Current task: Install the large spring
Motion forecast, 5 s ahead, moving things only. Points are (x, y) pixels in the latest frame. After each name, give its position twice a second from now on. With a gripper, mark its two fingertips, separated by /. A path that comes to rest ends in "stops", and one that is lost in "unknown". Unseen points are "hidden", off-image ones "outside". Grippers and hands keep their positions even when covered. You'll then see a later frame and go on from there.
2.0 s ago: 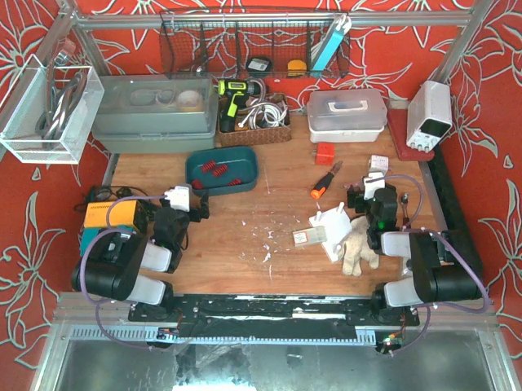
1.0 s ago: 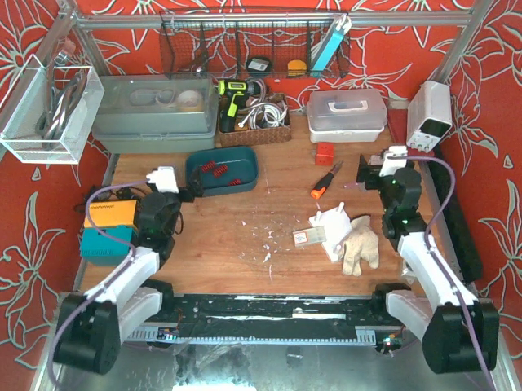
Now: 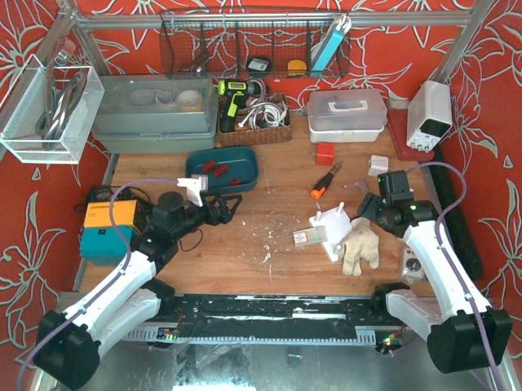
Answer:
beige work glove: (359, 245) (359, 245) (358, 245) (358, 244) (361, 233) (363, 190) (352, 172) stops
robot's left gripper: (220, 194)/(241, 197) (242, 208)/(267, 219) (236, 208)/(262, 219) (235, 208)/(261, 219) (234, 208)/(260, 218) (232, 210)/(258, 219) (239, 210)/(264, 221) (246, 212)/(267, 225) (268, 228)/(280, 244) (293, 228)/(298, 250) (309, 225)/(312, 248)
robot's right gripper: (365, 207)/(390, 221) (360, 227)/(376, 235) (357, 234)/(367, 240) (362, 232)/(368, 236) (369, 224)/(371, 225) (370, 181)/(372, 182) (356, 157)/(363, 158) (342, 160)/(368, 164) (344, 188)/(376, 194) (353, 197)/(384, 206) (358, 194)/(388, 205)

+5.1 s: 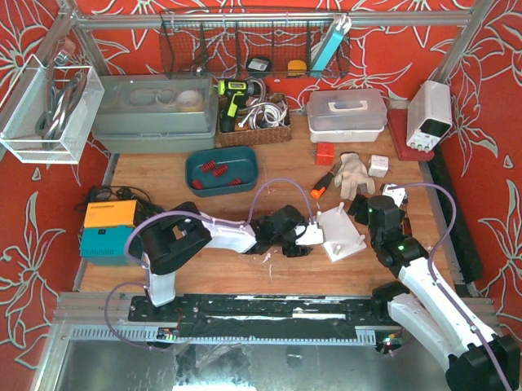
small clear labelled box: (309, 236) hidden hidden hidden hidden (191, 241) (186, 240) stops
robot's left gripper: (309, 227)/(312, 249) (311, 228)/(313, 248) (302, 232)/(304, 247) (256, 202)/(270, 208) (192, 228)/(207, 223) (181, 244)/(194, 235) (173, 244)/(189, 231) (179, 208)/(203, 194) (200, 167)/(214, 166) (209, 152)/(221, 159) (207, 163)/(215, 171)
robot's right gripper: (358, 194)/(388, 205) (358, 194)/(388, 205) (359, 194)/(387, 204) (358, 194)/(386, 205) (357, 194)/(385, 204) (355, 194)/(384, 204) (356, 194)/(384, 204) (349, 196)/(377, 204) (344, 197)/(370, 204) stops

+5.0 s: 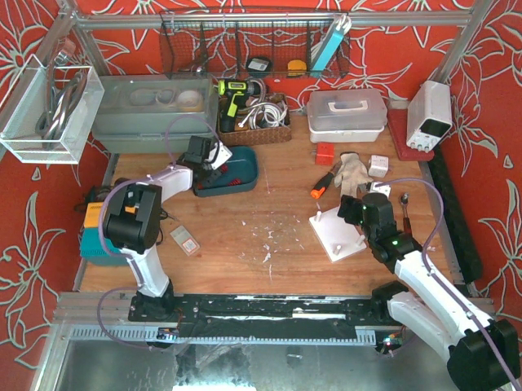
large red spring: hidden hidden hidden hidden hidden hidden (241, 167) (258, 189) (267, 201) (272, 202) (313, 207)
large red spring: (220, 170) (221, 170) (222, 171) (223, 172) (226, 175) (228, 177) hidden (229, 178) stops
robot's left gripper: (207, 163)/(214, 170) (204, 164)/(210, 171) (204, 164)/(211, 171) (206, 165)/(211, 171) (208, 167)/(214, 173) (214, 154)/(221, 160) (237, 169)/(244, 176) (260, 197)/(266, 206) (262, 199)/(268, 208) (263, 200)/(268, 209) (247, 188)/(270, 213)
robot's right gripper: (343, 196)/(370, 203) (343, 196)/(370, 203) (344, 196)/(370, 203) (345, 195)/(372, 202) (346, 195)/(373, 202) (346, 193)/(373, 200) (311, 182)/(332, 180) (270, 202)/(286, 193) (259, 204)/(277, 195) (266, 200)/(271, 198) (306, 204)/(314, 203)

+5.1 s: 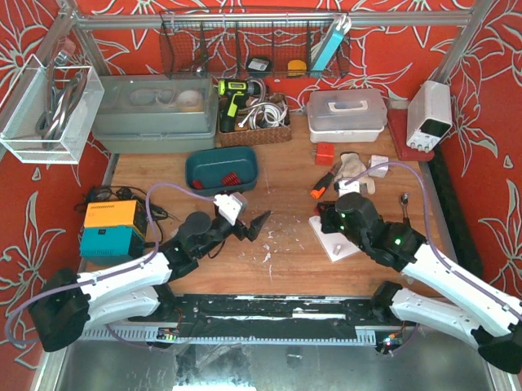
robot's left gripper: (244, 189)/(269, 212) (227, 198)/(255, 212) stops
robot's right gripper: (319, 204)/(328, 204) (364, 220)/(374, 222) (364, 227)/(373, 230) (361, 224)/(370, 227) (363, 221)/(372, 225) (362, 226)/(372, 229) stops

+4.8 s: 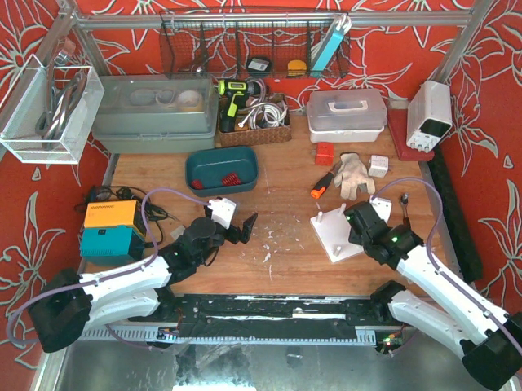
robot's left gripper: (229, 199)/(256, 214) (229, 199)/(256, 214) (229, 199)/(256, 214) (229, 199)/(256, 214) (226, 198)/(254, 211) (212, 160)/(232, 163) (221, 151)/(231, 157) (229, 154)/(236, 161) (230, 164)/(236, 173) (230, 168)/(235, 179) (221, 165)/(226, 173)
robot's right gripper: (363, 226)/(372, 228) (364, 226)/(373, 229) (363, 229)/(373, 232) (359, 233)/(370, 236) (353, 211)/(378, 216) (330, 195)/(363, 195) (325, 206)/(355, 204) (327, 208)/(357, 204) (333, 209)/(364, 205) stops

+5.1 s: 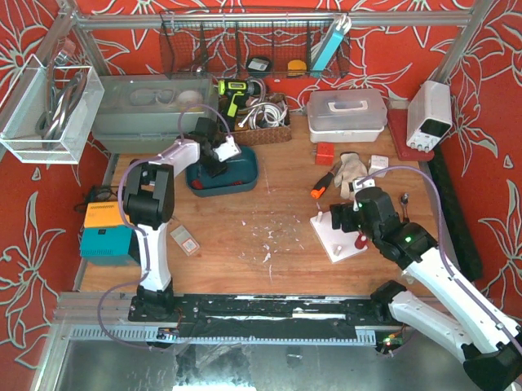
large red spring: hidden hidden (225, 169) (235, 146) (263, 192) (260, 223) (261, 225) (262, 227) (263, 227) hidden hidden
robot's left gripper: (220, 164)/(225, 172) (218, 165)/(223, 174) (219, 168)/(223, 174) (230, 146)/(236, 152) (261, 191)/(267, 199) (259, 222)/(265, 230) (261, 222)/(267, 231) (262, 224)/(268, 233) (262, 224)/(268, 233) (260, 218)/(270, 234) (253, 206)/(274, 233)
robot's right gripper: (332, 206)/(363, 202) (333, 204)/(365, 200) (333, 204)/(365, 200) (324, 208)/(353, 204) (308, 204)/(329, 201) (281, 220)/(296, 215) (262, 217)/(276, 212) (255, 219)/(268, 214) (256, 227)/(271, 221) (269, 222)/(276, 219) (327, 198)/(337, 197)

